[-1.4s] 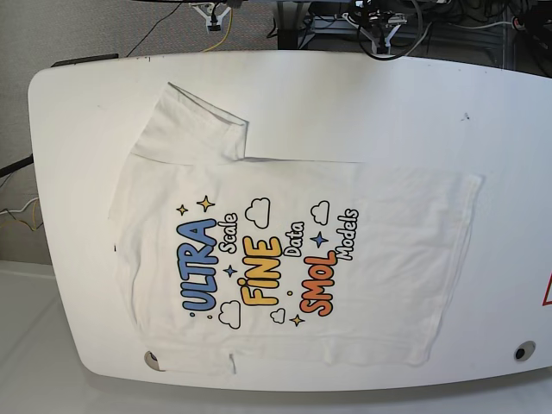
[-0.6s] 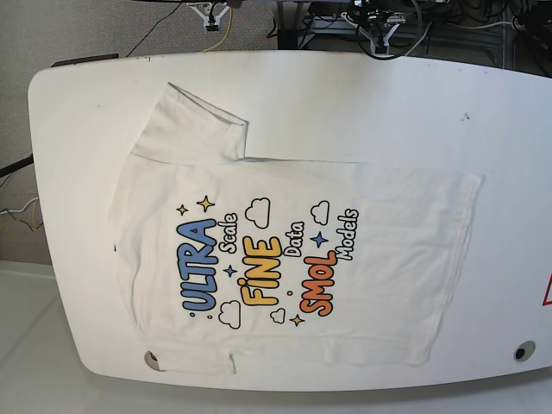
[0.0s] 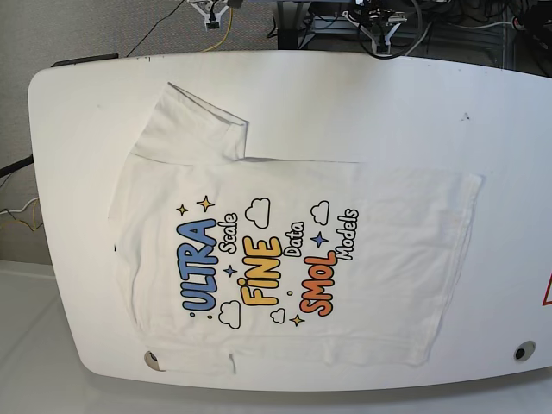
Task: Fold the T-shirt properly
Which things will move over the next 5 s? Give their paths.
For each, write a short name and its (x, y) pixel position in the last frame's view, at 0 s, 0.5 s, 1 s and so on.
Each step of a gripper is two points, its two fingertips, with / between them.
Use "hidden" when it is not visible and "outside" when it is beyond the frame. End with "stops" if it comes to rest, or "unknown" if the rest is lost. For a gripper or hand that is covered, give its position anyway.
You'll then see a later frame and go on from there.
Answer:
robot's left gripper: (368, 23)/(368, 23) (380, 6)/(379, 6) (378, 13)/(377, 13) (393, 1)/(392, 1) (394, 2)/(393, 2) (395, 4)/(395, 4) (412, 4)/(412, 4) (441, 21)/(441, 20) (442, 42)/(441, 42) (442, 59)/(441, 58) (456, 95)/(445, 89)
robot's right gripper: outside outside outside outside outside outside outside outside outside (154, 36)/(153, 36) (169, 84)/(150, 85)

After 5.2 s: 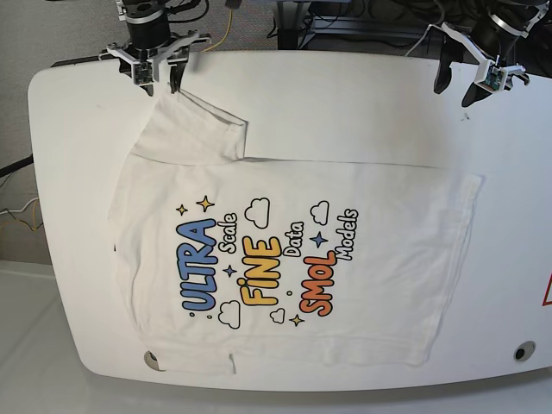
robot's left gripper: (461, 104)/(438, 92) (468, 121)/(439, 105) (469, 133)/(440, 117) (471, 130)/(442, 114) (480, 126)/(451, 112) (475, 129)/(446, 115) (473, 133)/(444, 120) (478, 138)/(449, 124) (486, 141)/(458, 129) (484, 148)/(456, 136) (493, 154)/(468, 146)
robot's right gripper: (169, 88)/(148, 90) (140, 86)/(113, 88) (138, 131)/(110, 128) (132, 130)/(107, 124) (129, 96)/(106, 91) (147, 92)/(126, 87) (160, 115)/(140, 109) (173, 120)/(154, 117) (173, 123)/(154, 117) (172, 116)/(171, 116) (165, 123)/(164, 123)

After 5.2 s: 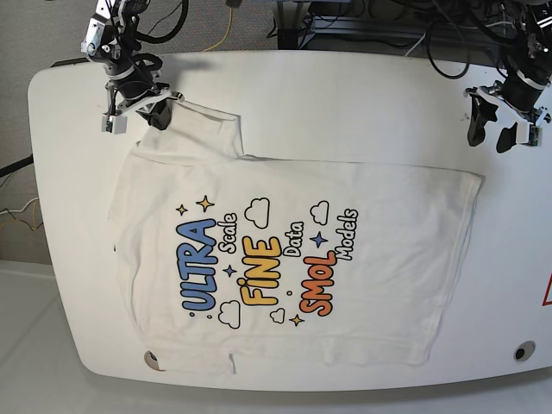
robot's left gripper: (498, 152)/(474, 146) (504, 140)/(484, 141) (508, 148)/(491, 155) (493, 169)/(478, 176) (485, 169)/(470, 174) (474, 170)/(459, 175) (473, 170)/(461, 174) (463, 167)/(463, 167) (456, 171)/(455, 171) (457, 171)/(457, 171) (476, 175)/(460, 182)

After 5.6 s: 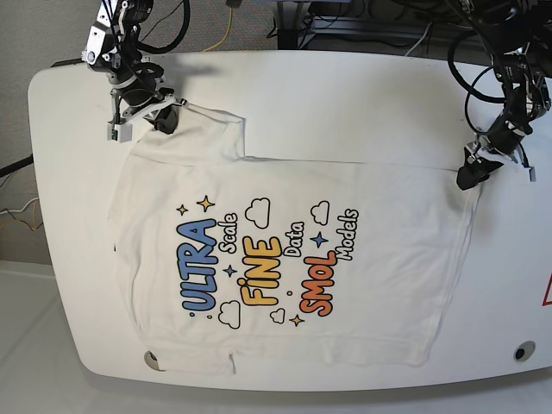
white printed T-shirt: (282, 247) (282, 247) (282, 247) (282, 247) (282, 247) (282, 247) (282, 247) (283, 246) (285, 230) (285, 206) (294, 182)
robot's left gripper: (477, 179)/(466, 185) (471, 182)/(460, 188) (472, 184)/(458, 190) (463, 186)/(449, 192) (456, 188)/(444, 193) (458, 189)/(445, 194) (451, 187)/(451, 187) (454, 185)/(453, 185) (453, 160)/(453, 160) (465, 134)/(464, 134) (470, 96)/(469, 96)
robot's right gripper: (171, 128)/(171, 128) (172, 127)/(171, 127) (171, 127)/(171, 127) (171, 127)/(171, 127) (172, 128)/(171, 128) (171, 127)/(171, 127) (171, 129)/(171, 128) (171, 126)/(171, 125) (167, 107)/(166, 106) (142, 91)/(141, 91) (136, 77)/(136, 77)

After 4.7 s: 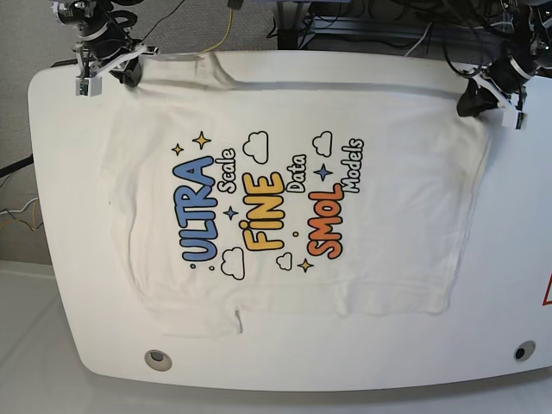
white printed T-shirt: (285, 195) (300, 174) (302, 175) (302, 181) (302, 186) (302, 188) (302, 190) (302, 190) (302, 190) (300, 190) (298, 191)
robot's left gripper: (465, 118)/(465, 118) (489, 92)/(488, 92) (507, 101)/(507, 101) (490, 130)/(490, 130) (477, 153)/(476, 152) (481, 153)/(480, 153) (480, 158)/(480, 158) (490, 157)/(474, 154) (497, 148)/(491, 148) (482, 162)/(482, 162) (483, 183)/(462, 176)
robot's right gripper: (136, 83)/(135, 83) (137, 68)/(136, 68) (138, 73)/(137, 73) (130, 104)/(130, 104) (128, 132)/(127, 132) (133, 145)/(132, 145) (138, 153)/(137, 153) (143, 139)/(142, 139) (142, 134)/(141, 134) (135, 160)/(134, 160) (139, 171)/(110, 170)

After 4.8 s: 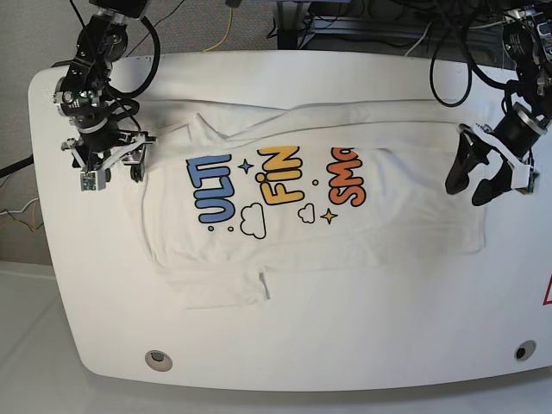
robot's left gripper: (478, 199)/(456, 190) (482, 171)/(464, 166) (488, 167)/(471, 163) (451, 160)/(451, 160) (458, 161)/(458, 161) (465, 172)/(447, 163) (450, 163)/(449, 162) (448, 156)/(447, 156) (466, 164)/(452, 157) (509, 162)/(481, 151) (507, 167)/(476, 155)
robot's right gripper: (137, 177)/(110, 176) (137, 164)/(106, 163) (139, 162)/(106, 159) (148, 196)/(138, 197) (139, 180)/(136, 180) (148, 191)/(127, 192) (167, 167)/(150, 168) (162, 168)/(149, 168) (157, 166)/(135, 166) (156, 176)/(127, 176) (162, 206)/(129, 210)

